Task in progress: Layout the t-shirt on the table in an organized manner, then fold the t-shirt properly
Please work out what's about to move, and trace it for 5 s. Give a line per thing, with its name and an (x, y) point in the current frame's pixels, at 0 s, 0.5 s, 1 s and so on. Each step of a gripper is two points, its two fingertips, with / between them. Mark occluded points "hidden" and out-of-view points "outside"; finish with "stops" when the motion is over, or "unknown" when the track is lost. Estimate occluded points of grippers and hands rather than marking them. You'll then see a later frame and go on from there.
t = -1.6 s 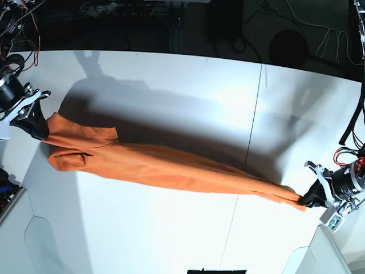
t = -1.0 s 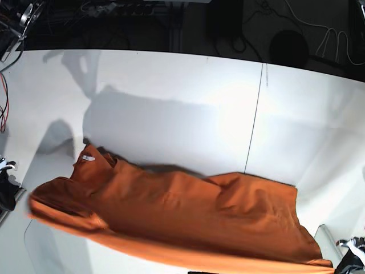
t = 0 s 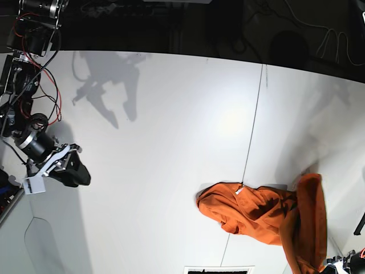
orange t-shirt: (274, 220) (208, 205) (143, 191) (136, 172) (156, 153) (162, 137) (162, 137) (169, 148) (185, 174) (189, 220) (168, 161)
robot's left gripper: outside outside (56, 248)/(55, 246) (151, 222)/(150, 221) (218, 100)/(217, 99) (218, 77)/(218, 76) (219, 76)/(219, 76) (229, 83)/(229, 82) (270, 178)/(270, 177) (293, 237)/(292, 237) (278, 132)/(277, 131)
robot's right gripper: (82, 189)/(72, 189) (132, 181)/(120, 184) (88, 178)/(77, 178) (63, 178)/(52, 176) (94, 202)/(84, 202) (174, 208)/(164, 212) (164, 200)/(152, 203) (163, 223)/(163, 223) (118, 262)/(117, 262) (71, 246)/(71, 246) (49, 143)/(49, 143)

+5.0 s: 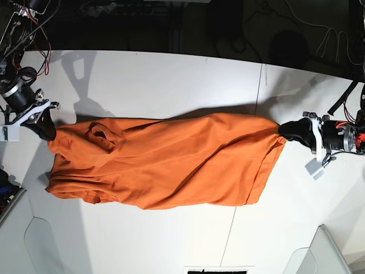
orange t-shirt: (168, 161) (168, 158) (168, 156) (169, 156) (158, 146) (147, 133) (146, 131) stops
robot's left gripper: (278, 132)/(277, 131) (271, 102)/(265, 96) (280, 119)/(274, 113) (280, 113)/(271, 106) (281, 112)/(280, 111) (282, 113)/(277, 109) (295, 128)/(286, 121) (292, 141)/(283, 133) (293, 141)/(283, 133) stops
robot's right gripper: (49, 143)/(49, 143) (55, 121)/(45, 120) (80, 149)/(68, 151) (93, 143)/(93, 143) (66, 128)/(66, 128) (67, 93)/(48, 98) (33, 142)/(16, 139) (56, 196)/(40, 192) (64, 181)/(48, 186) (59, 197)/(59, 197) (53, 216)/(31, 218)

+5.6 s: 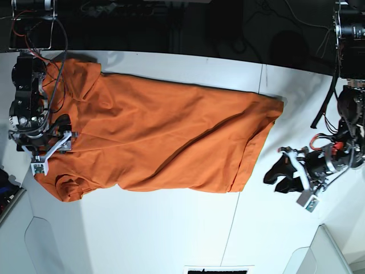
orange t-shirt: (144, 132) (144, 132) (143, 132) (141, 131) (135, 128) (138, 129) (135, 128) stops
robot's left gripper: (274, 191)/(261, 181) (243, 192)/(228, 184) (220, 180)/(219, 179) (203, 170)/(202, 169) (190, 112)/(180, 91) (218, 160)/(205, 141) (167, 72)/(160, 51) (219, 142)/(205, 124) (203, 133)/(188, 115) (202, 124)/(189, 107) (194, 122)/(194, 122)
robot's right gripper: (60, 159)/(37, 158) (80, 148)/(57, 146) (70, 149)/(47, 147) (60, 154)/(38, 148) (64, 155)/(42, 148) (65, 153)/(43, 147) (65, 152)/(43, 146) (66, 149)/(45, 143) stops

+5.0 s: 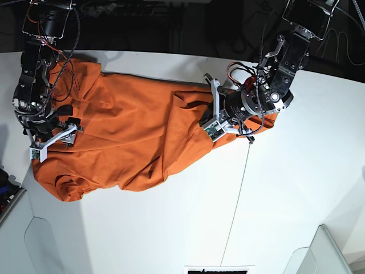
orange t-shirt: (135, 128) (135, 128) (152, 139) (165, 147) (165, 146) (164, 146) (163, 145) (163, 145) (159, 138) (155, 129) (155, 128)
robot's left gripper: (194, 122)/(194, 122) (190, 129)/(190, 128) (225, 216)/(225, 215) (250, 242)/(241, 235) (228, 183)/(220, 176) (280, 154)/(272, 149) (291, 116)/(279, 111) (278, 116)/(277, 116) (291, 117)/(290, 116) (289, 117)/(285, 116) (296, 143)/(283, 134)
robot's right gripper: (68, 150)/(47, 144) (68, 150)/(47, 144) (68, 150)/(47, 144) (68, 150)/(47, 144) (68, 151)/(46, 145) (47, 108)/(27, 102) (62, 90)/(44, 86) (73, 100)/(72, 100) (20, 104)/(19, 104) (24, 101)/(13, 99) (14, 135)/(3, 131)

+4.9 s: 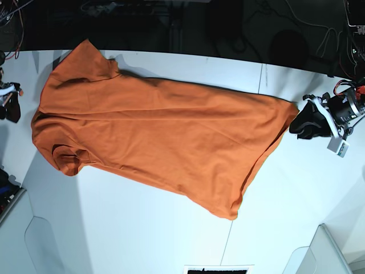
orange t-shirt: (155, 128) (155, 128) (140, 136) (126, 143) (115, 146) (108, 147) (108, 147) (108, 147) (114, 147) (137, 147) (146, 139)
robot's left gripper: (297, 136)/(288, 131) (234, 123)/(222, 110) (178, 90)/(167, 76) (190, 106)/(179, 93) (208, 115)/(197, 102) (205, 114)/(194, 101) (217, 169)/(205, 155) (195, 186)/(183, 177) (203, 180)/(189, 172) (250, 160)/(238, 155) (257, 132)/(247, 129)
robot's right gripper: (11, 122)/(1, 118) (50, 167)/(38, 165) (40, 154)/(27, 154) (4, 185)/outside (6, 187)/outside (18, 182)/outside (33, 147)/(14, 143) (44, 127)/(44, 126) (44, 107)/(43, 107) (49, 107)/(49, 107) (44, 117)/(42, 117)

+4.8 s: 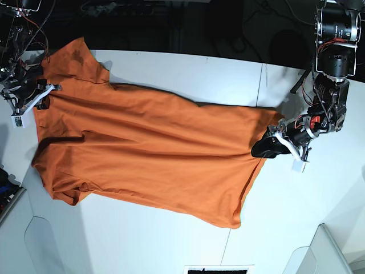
orange t-shirt: (147, 141) (145, 135) (148, 132) (149, 129) (149, 129) (149, 129) (149, 128) (149, 129) (152, 143) (151, 154) (152, 154)
robot's left gripper: (259, 145)/(248, 142) (250, 116)/(240, 112) (259, 118)/(248, 114) (274, 121)/(263, 115) (299, 94)/(287, 90) (293, 81)/(281, 77) (274, 77)/(261, 70) (270, 76)/(270, 75) (283, 110)/(282, 109) (276, 129)/(273, 127) (288, 119)/(278, 115)
robot's right gripper: (45, 112)/(44, 112) (47, 128)/(45, 128) (41, 141)/(36, 140) (22, 101)/(13, 98) (23, 79)/(11, 74) (44, 75)/(32, 73) (49, 75)/(43, 73) (37, 77)/(36, 77) (22, 125)/(22, 125) (30, 149)/(25, 147) (15, 147)/(6, 140)

